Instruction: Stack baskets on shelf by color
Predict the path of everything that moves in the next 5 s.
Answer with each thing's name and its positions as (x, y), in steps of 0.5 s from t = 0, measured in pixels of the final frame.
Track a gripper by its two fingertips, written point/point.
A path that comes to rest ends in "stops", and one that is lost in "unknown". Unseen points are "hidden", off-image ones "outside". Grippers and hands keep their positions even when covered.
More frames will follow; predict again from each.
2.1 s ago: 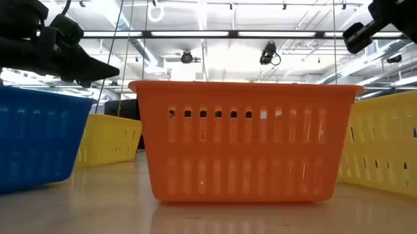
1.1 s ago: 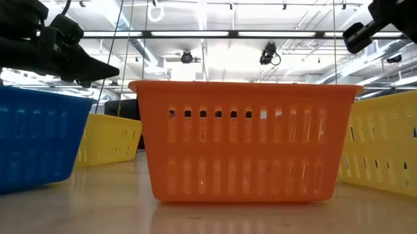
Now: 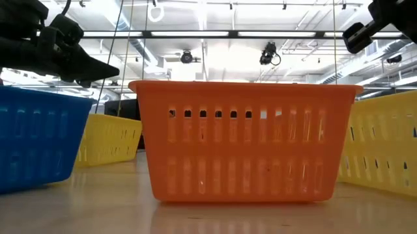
robot's left gripper: (120, 75)/(119, 73) (122, 56)/(121, 55) (124, 25)/(123, 22) outside outside outside outside (179, 19)/(185, 2) (187, 60)/(193, 48) (202, 101)/(211, 92) (204, 134)/(216, 132)
robot's right gripper: outside outside outside outside outside outside outside outside outside/(305, 15) (342, 10)/(347, 27) (346, 8)/(351, 25)

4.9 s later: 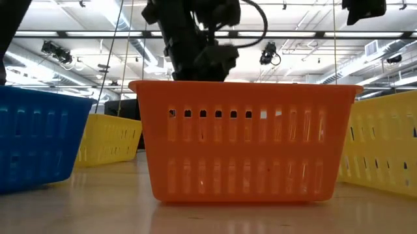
orange plastic basket: hidden hidden hidden (232, 16) (175, 70) (169, 76) (163, 82) (162, 85) stops
robot's left gripper: (205, 127)/(217, 123) (208, 138)/(209, 138) (236, 67)/(236, 66) (235, 2)/(236, 1) (184, 63)/(185, 63) (180, 79)/(181, 79) (177, 81)/(181, 81) (174, 80)/(186, 80) (176, 73)/(194, 70) (197, 39)/(211, 32) outside
robot's right gripper: (346, 8)/(351, 25) (344, 11)/(349, 26) (343, 13)/(346, 28) (343, 13)/(346, 28) (340, 13)/(345, 28) (340, 13)/(345, 28) (339, 15)/(344, 29) (338, 15)/(343, 30) (339, 14)/(345, 29) (336, 6)/(343, 23) (342, 15)/(353, 31)

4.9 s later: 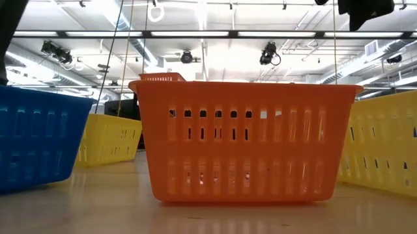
yellow plastic basket: hidden hidden hidden hidden hidden hidden hidden (239, 28) (224, 45) (226, 63) (221, 73)
robot's right gripper: (344, 15)/(354, 31) (372, 8)/(387, 28) (391, 3)/(389, 29) (350, 64)/(341, 75) (308, 97)/(302, 103) (307, 139)/(302, 141) (300, 113)/(299, 114) outside (216, 31)/(217, 32) (217, 53)/(217, 54) (213, 66)/(213, 66)

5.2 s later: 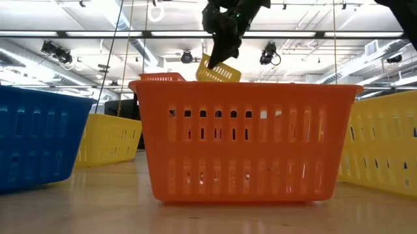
yellow plastic basket: (218, 75) (212, 79) (212, 82) (212, 86) stops
robot's right gripper: (209, 67)/(209, 68) (203, 72)/(203, 72) (203, 72)/(204, 74) (205, 69)/(207, 71) (218, 41)/(220, 46) (273, 21)/(274, 33) (342, 39)/(346, 46) (389, 54)/(401, 56) outside outside outside

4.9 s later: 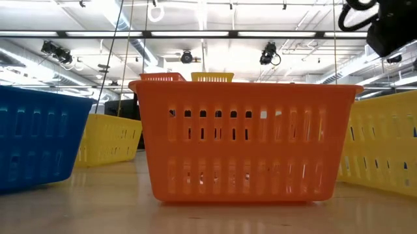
blue plastic basket: hidden hidden hidden (397, 110) (295, 32) (280, 49) (268, 64) (268, 71) (268, 74) (265, 75) (263, 86)
robot's right gripper: outside outside outside outside (309, 9)/(309, 10) (281, 32)/(281, 32) (276, 61)/(276, 61) (275, 70)/(275, 71) (275, 71)/(275, 72) (271, 71)/(271, 71) (270, 70)/(270, 72)

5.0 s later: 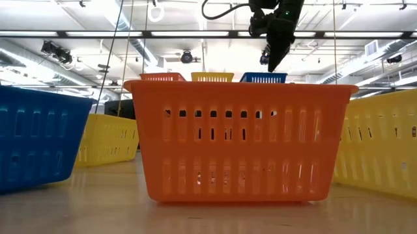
robot's left gripper: outside outside outside (68, 24)/(92, 9) outside outside outside outside outside outside outside
robot's right gripper: (270, 70)/(270, 72) (280, 37)/(281, 44) (305, 6)/(307, 17) outside outside outside outside outside outside stops

